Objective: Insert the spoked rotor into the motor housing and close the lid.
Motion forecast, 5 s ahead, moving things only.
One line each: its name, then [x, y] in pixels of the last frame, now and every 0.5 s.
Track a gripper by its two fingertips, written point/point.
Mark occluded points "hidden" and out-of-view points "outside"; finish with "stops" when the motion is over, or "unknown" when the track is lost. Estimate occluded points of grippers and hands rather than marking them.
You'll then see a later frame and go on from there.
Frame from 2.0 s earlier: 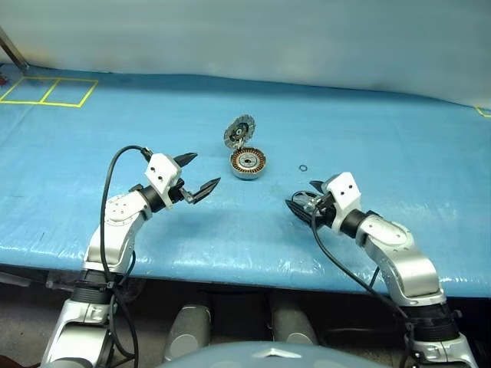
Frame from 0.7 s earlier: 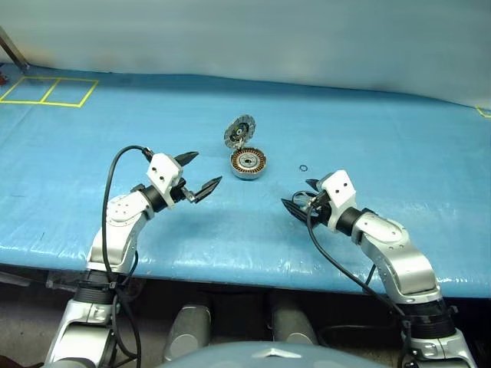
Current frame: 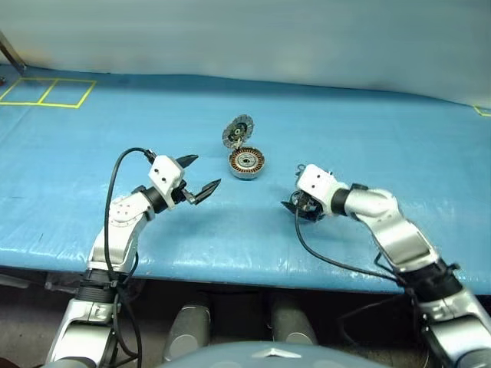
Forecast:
round motor housing with copper coils: [246, 163] [243, 164] [243, 164] [240, 164] [238, 163] [241, 167] [245, 184] [252, 186] [246, 199] [234, 203] [230, 205]
round metal motor lid: [238, 132] [235, 132] [234, 132] [231, 132] [229, 132] [232, 135] [242, 152] [262, 156] [256, 167] [245, 172] [231, 168]
left gripper: [199, 156]/[222, 179] [203, 169]/[226, 191] [201, 173]/[224, 195] [199, 175]/[222, 196] [197, 177]/[221, 198] [197, 176]/[220, 197] [196, 176]/[220, 197] [196, 176]/[219, 197] [196, 176]/[219, 196] [192, 178]/[216, 199] [192, 178]/[215, 200]
right gripper: [280, 202]/[299, 176] [250, 182]/[253, 146] [247, 183]/[250, 149] [244, 184]/[247, 151] [242, 182]/[245, 156] [248, 179]/[249, 165] [251, 197]/[253, 186] [249, 200]/[255, 191] [245, 214]/[250, 204] [234, 219]/[239, 209] [211, 222]/[234, 191]

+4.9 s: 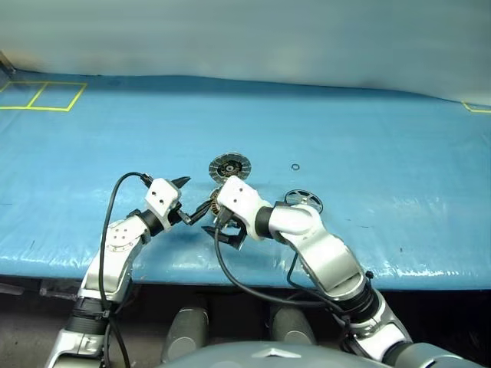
small black ring washer: [295, 166] [298, 167] hidden hidden [295, 167] [294, 167] [292, 167] [280, 174] [267, 182] [245, 194] [231, 202]
left gripper: [191, 178]/[214, 199] [198, 181]/[218, 205] [203, 175]/[222, 200] [199, 181]/[219, 205] [197, 180]/[217, 204] [196, 180]/[217, 204] [196, 180]/[216, 204] [197, 181]/[217, 206] [198, 183]/[217, 208] [198, 183]/[216, 210] [192, 185]/[211, 212]
right gripper: [201, 227]/[223, 195] [272, 188]/[296, 169] [271, 163]/[296, 156] [280, 167]/[299, 164] [291, 170]/[300, 167] [292, 171]/[299, 167] [290, 170]/[296, 166] [278, 178]/[285, 173] [264, 186]/[271, 180] [243, 198]/[249, 191] [231, 205]/[234, 200]

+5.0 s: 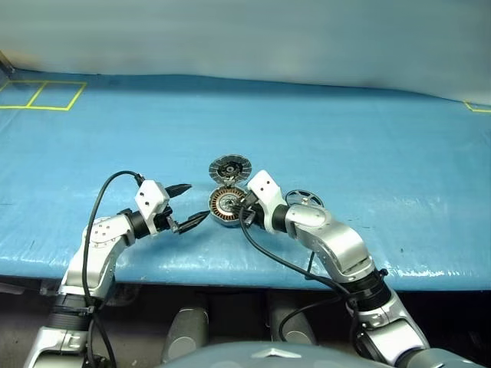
right gripper: [230, 205]/[233, 200] [228, 205]/[232, 200] [227, 205]/[231, 200] [226, 206]/[233, 199] [221, 212]/[235, 195] [225, 205]/[232, 197] [226, 201]/[231, 197] [227, 202]/[231, 198] [227, 204]/[231, 199] stops

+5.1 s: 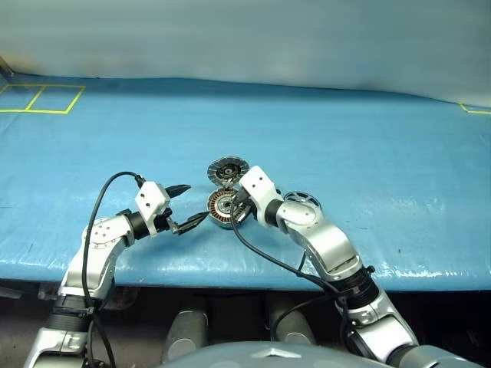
right gripper: [229, 206]/[233, 202] [226, 205]/[230, 201] [226, 206]/[230, 202] [226, 207]/[230, 203] [226, 209]/[229, 204] [226, 209]/[229, 205] [226, 210]/[229, 206] [225, 211]/[229, 206] [224, 210]/[228, 206] [223, 210]/[227, 206] [247, 210]/[252, 203]

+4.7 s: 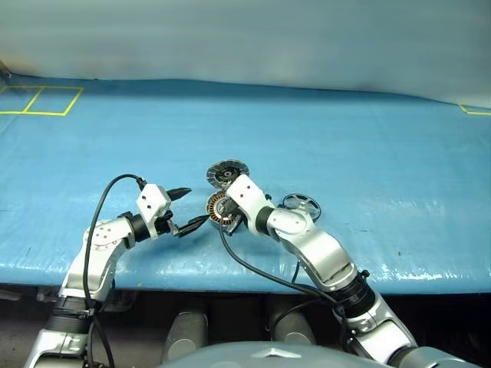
spoked rotor with black rim: [302, 209] [303, 210] [305, 210] [306, 210] [305, 211] [304, 212] [304, 212] [303, 213] [287, 210] [265, 205] [247, 201]
right gripper: [223, 209]/[227, 205] [262, 210]/[268, 202] [302, 212]/[309, 200] [300, 217]/[314, 201] [301, 223]/[316, 204] [303, 224]/[313, 209] [303, 222]/[310, 213] [301, 220]/[307, 213] [287, 216]/[293, 208] [267, 213]/[273, 203] [251, 210]/[256, 200]

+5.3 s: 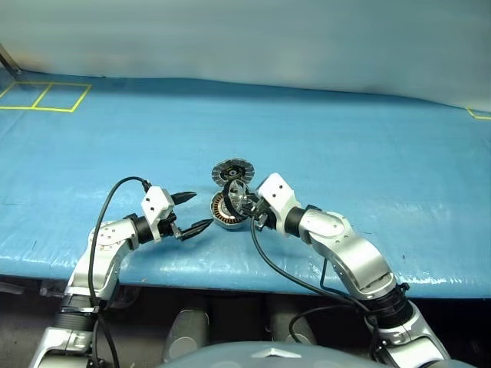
round metal motor lid: [232, 173] [232, 173] [232, 173] [232, 173] [232, 173] [232, 173] [230, 173] [228, 176] [226, 185] [226, 197] [226, 205]
spoked rotor with black rim: [237, 199] [234, 203] [230, 206] [230, 206] [230, 206] [230, 206] [229, 206] [227, 207] [226, 207] [226, 207] hidden
left gripper: [197, 194]/[214, 219] [196, 194]/[213, 219] [196, 195]/[213, 220] [196, 195]/[213, 220] [196, 195]/[213, 220] [196, 195]/[213, 220] [196, 195]/[213, 220] [191, 198]/[209, 222] stops
right gripper: [241, 209]/[246, 199] [237, 213]/[246, 200] [228, 216]/[249, 191] [221, 210]/[246, 189] [230, 202]/[244, 190] [241, 180]/[247, 174] [249, 151]/[254, 147] [229, 149]/[234, 146] [223, 168]/[227, 165] [223, 189]/[228, 185] [222, 204]/[227, 201]

